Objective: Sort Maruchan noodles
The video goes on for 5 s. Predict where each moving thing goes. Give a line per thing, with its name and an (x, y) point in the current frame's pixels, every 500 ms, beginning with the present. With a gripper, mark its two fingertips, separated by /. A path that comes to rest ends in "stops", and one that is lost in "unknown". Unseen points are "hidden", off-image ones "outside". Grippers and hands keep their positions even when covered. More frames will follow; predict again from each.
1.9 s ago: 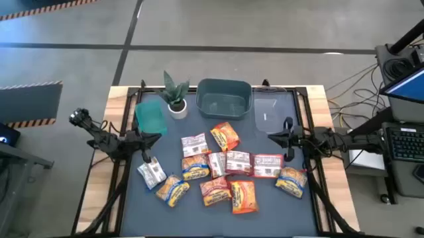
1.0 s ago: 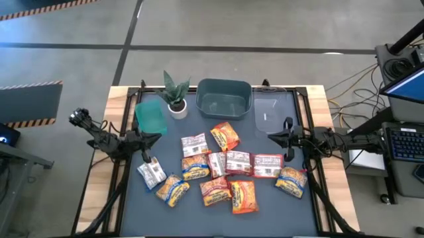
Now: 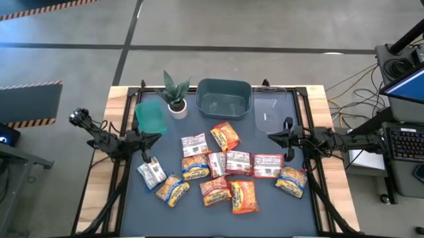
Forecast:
robot's left gripper: (162, 135)/(162, 135) (162, 135)/(162, 135) (162, 135)/(162, 135) (162, 135)/(162, 135) (161, 134)/(161, 134) (161, 133)/(161, 133) (158, 130)/(158, 130) (164, 134)/(164, 134) (180, 150)/(180, 150) (193, 170)/(194, 170) (194, 172)/(196, 179)
robot's right gripper: (266, 138)/(266, 138) (266, 138)/(266, 138) (266, 138)/(266, 138) (266, 138)/(266, 138) (269, 134)/(269, 134) (278, 122)/(278, 122) (263, 121)/(263, 121) (260, 123)/(260, 123) (262, 122)/(262, 122) stops

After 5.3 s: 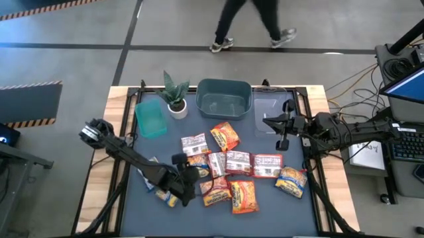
robot's left gripper: (195, 168)/(197, 177) (198, 170)/(199, 179) (197, 170)/(198, 178) (197, 171)/(198, 177) (198, 175)/(198, 175) (196, 173)/(196, 173) (184, 169)/(184, 169) (180, 166)/(182, 167) (179, 166)/(187, 169) (182, 166)/(189, 169) (184, 165)/(191, 168)
robot's right gripper: (263, 119)/(263, 119) (263, 119)/(263, 119) (263, 120)/(263, 119) (263, 120)/(263, 120) (263, 120)/(263, 120) (263, 120)/(263, 120) (257, 118)/(257, 118) (240, 128)/(240, 128) (222, 141)/(222, 141) (212, 159)/(212, 159) (209, 163)/(209, 163)

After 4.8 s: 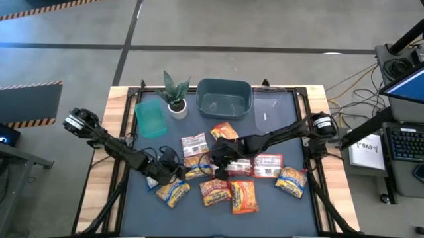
blue and yellow ramen packet: (197, 167) (198, 167) (198, 166) (198, 166) (198, 166) (201, 165) (203, 163) (204, 162) stops
blue and white ramen packet: (156, 174) (156, 174) (156, 174) (156, 174) (157, 173) (160, 173) (163, 172) stops
robot's left gripper: (184, 166)/(190, 169) (186, 164)/(192, 167) (187, 163)/(193, 166) (180, 167)/(187, 170) (185, 167)/(191, 169) (188, 165)/(194, 168) (191, 164)/(197, 166) (196, 162)/(201, 164) (196, 161)/(200, 162) stops
robot's right gripper: (210, 163)/(210, 163) (205, 163)/(205, 163) (204, 162)/(204, 162) (205, 162)/(205, 162) (205, 162)/(205, 162) (211, 160)/(211, 159) (212, 161)/(212, 161) (214, 161)/(214, 161) (213, 161)/(213, 161) (213, 160)/(213, 160) (213, 155)/(213, 155)

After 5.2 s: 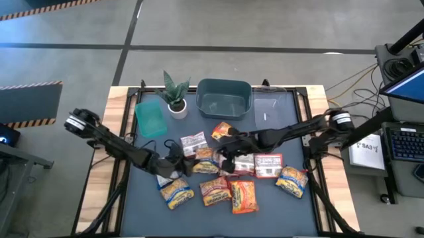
blue and yellow ramen packet: (205, 161) (201, 156) (175, 140) (153, 127) hidden hidden hidden hidden hidden hidden hidden
robot's left gripper: (198, 160)/(199, 160) (192, 153)/(193, 154) (170, 137)/(171, 139) (150, 127)/(152, 128) (141, 117)/(143, 118) (136, 109)/(138, 110) (133, 108)/(136, 108) (135, 110)/(138, 111) (137, 114)/(140, 114) (137, 116)/(140, 117) (137, 117)/(139, 118)
robot's right gripper: (217, 151)/(217, 151) (224, 142)/(224, 142) (225, 131)/(225, 131) (225, 123)/(225, 123) stops

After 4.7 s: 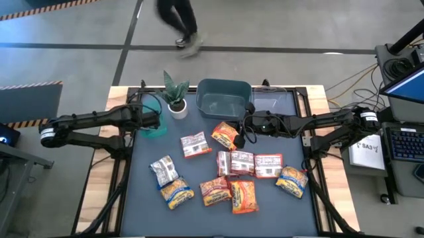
robot's left gripper: (136, 117)/(139, 118) (136, 117)/(140, 118) (138, 113)/(145, 114) (171, 127)/(176, 132) (187, 149)/(189, 156) (188, 152)/(188, 152) (186, 147)/(186, 147) (184, 148)/(184, 148) stops
robot's right gripper: (226, 122)/(226, 122) (226, 122)/(226, 122) (226, 122)/(226, 122) (226, 128)/(226, 128) (222, 145)/(222, 145) (209, 146)/(209, 146) (205, 141)/(206, 139) (203, 143)/(208, 139) (198, 146)/(204, 141) (195, 146)/(200, 142) (196, 144)/(198, 142)

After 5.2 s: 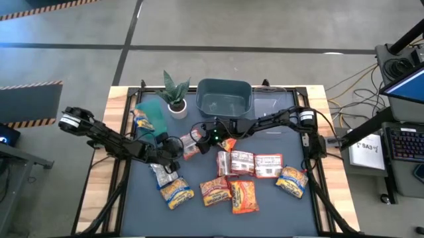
red and white ramen packet: (191, 144) (196, 141) (203, 130) (210, 107) (211, 94) (210, 96) hidden hidden hidden (213, 104) (213, 104)
robot's left gripper: (183, 148)/(183, 149) (183, 142)/(186, 148) (181, 134)/(184, 142) (180, 127)/(184, 134) (178, 118)/(182, 126) stops
robot's right gripper: (196, 144)/(199, 142) (201, 142)/(203, 139) (209, 132)/(211, 129) (218, 109)/(220, 106) (220, 96)/(222, 92) (220, 93)/(222, 89) (221, 98)/(222, 94) (221, 101)/(222, 95) (219, 106)/(221, 100) (220, 105)/(221, 103) (218, 107)/(218, 107)

